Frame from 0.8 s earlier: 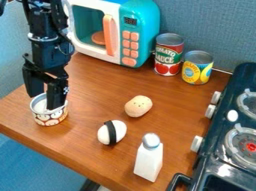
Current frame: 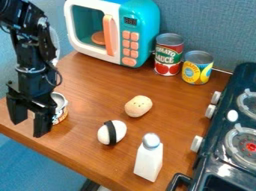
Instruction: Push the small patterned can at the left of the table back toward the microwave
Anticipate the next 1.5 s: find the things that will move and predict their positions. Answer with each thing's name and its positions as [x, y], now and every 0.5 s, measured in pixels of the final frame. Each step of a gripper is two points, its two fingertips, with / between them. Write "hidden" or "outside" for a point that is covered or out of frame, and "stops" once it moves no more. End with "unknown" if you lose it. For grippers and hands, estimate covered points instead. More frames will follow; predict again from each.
small patterned can: [50, 110] [52, 108] [62, 102] [81, 84]
black robot gripper: [19, 122]/[41, 136] [24, 120]/[45, 132] [37, 110]/[55, 120] [60, 95]/[76, 102]

